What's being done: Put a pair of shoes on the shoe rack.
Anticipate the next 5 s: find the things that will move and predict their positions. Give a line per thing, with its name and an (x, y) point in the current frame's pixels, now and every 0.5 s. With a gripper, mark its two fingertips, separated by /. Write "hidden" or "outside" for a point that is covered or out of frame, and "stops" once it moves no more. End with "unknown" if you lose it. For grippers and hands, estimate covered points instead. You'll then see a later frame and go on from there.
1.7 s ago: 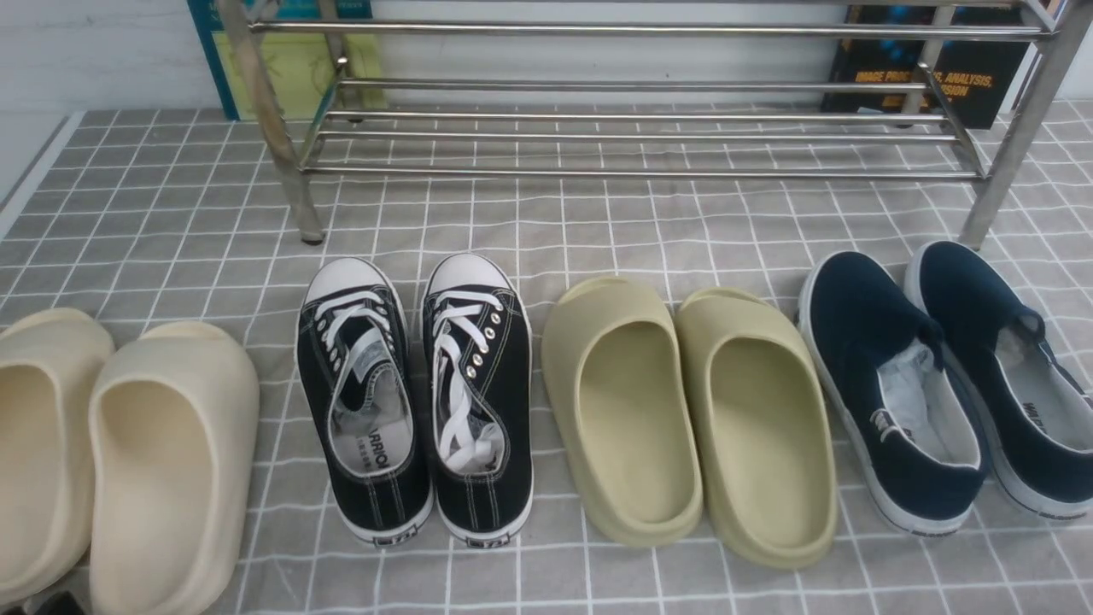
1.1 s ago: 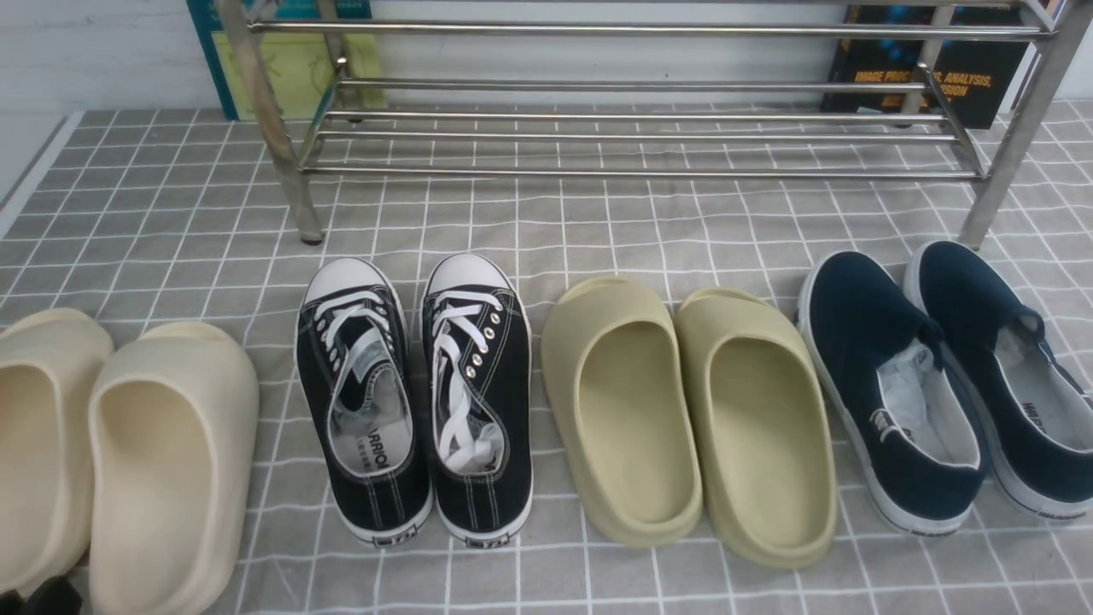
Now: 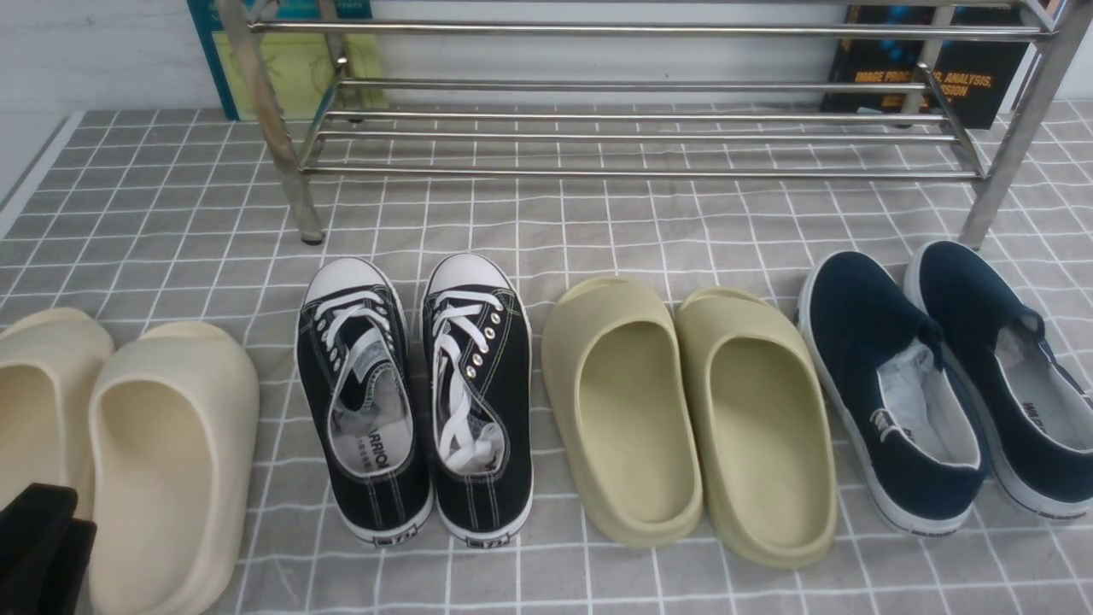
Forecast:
black lace-up sneaker: (364, 400) (364, 400) (364, 400) (364, 400) (362, 402) (364, 350) (386, 249) (400, 196) (414, 142) (409, 134) (401, 143)
robot's left gripper: (44, 518)/(17, 488) (77, 433)/(95, 421) (119, 457)/(119, 457) (284, 429)/(330, 423) (334, 467)/(374, 461) (330, 434)/(330, 434) (358, 299)/(358, 299) (402, 222)/(402, 222) (400, 176)/(402, 176) (377, 133)/(412, 127) (277, 24)/(288, 24)

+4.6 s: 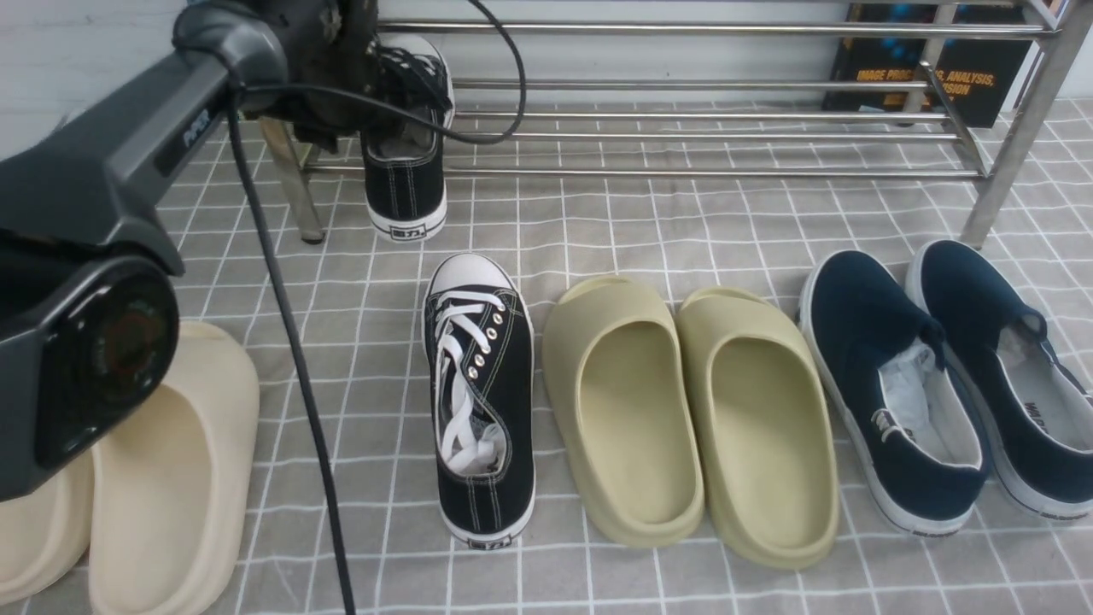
black lace-up sneaker: (480, 400) (480, 400) (480, 400) (480, 400) (480, 400) (480, 400) (480, 400) (482, 385) (492, 314) (502, 243) (504, 193)
olive green slide sandal: (622, 408) (622, 408) (622, 408) (622, 408) (622, 408) (622, 408) (622, 408) (619, 406) (607, 397) (594, 388) (594, 388)
robot's left gripper: (359, 132)/(396, 127) (278, 45)/(282, 45) (361, 267)/(361, 267) (389, 195)/(390, 195) (294, 10)/(297, 10) (302, 279)/(307, 278) (373, 412)/(407, 410) (448, 456)/(489, 452) (471, 372)/(472, 372) (467, 263)/(468, 263) (489, 187)/(490, 187)

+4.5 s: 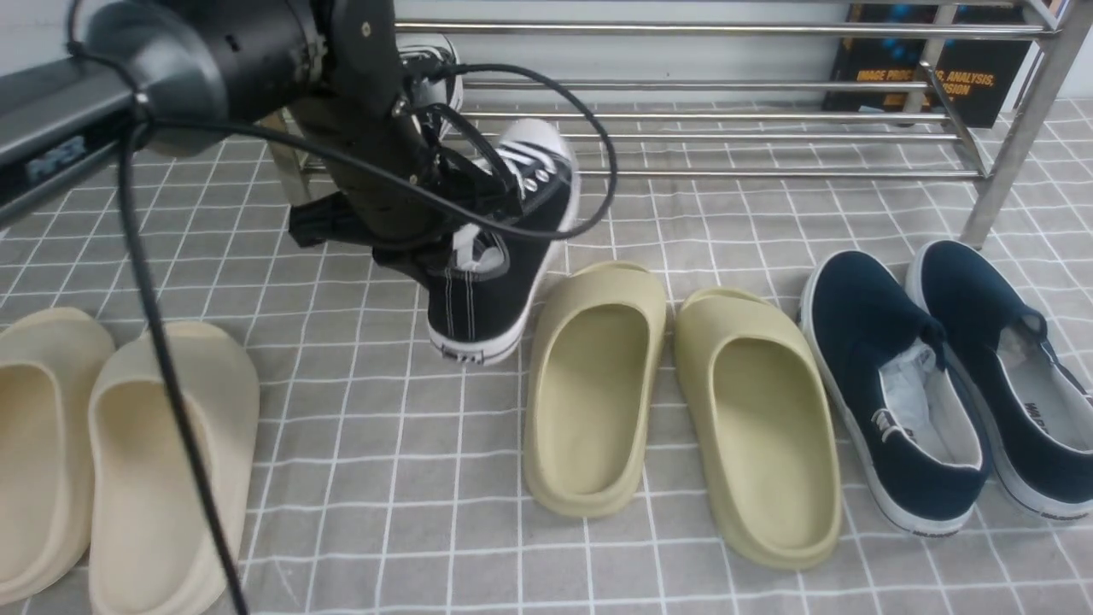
black lace-up sneaker: (502, 243) (504, 193) (506, 144) (508, 116) (509, 121) stops
robot's left gripper: (467, 263)/(468, 263) (489, 187)/(490, 187) (501, 138)/(503, 137) (460, 99)/(487, 84) outside outside outside outside outside (10, 592)/(10, 592) (34, 607)/(34, 607)

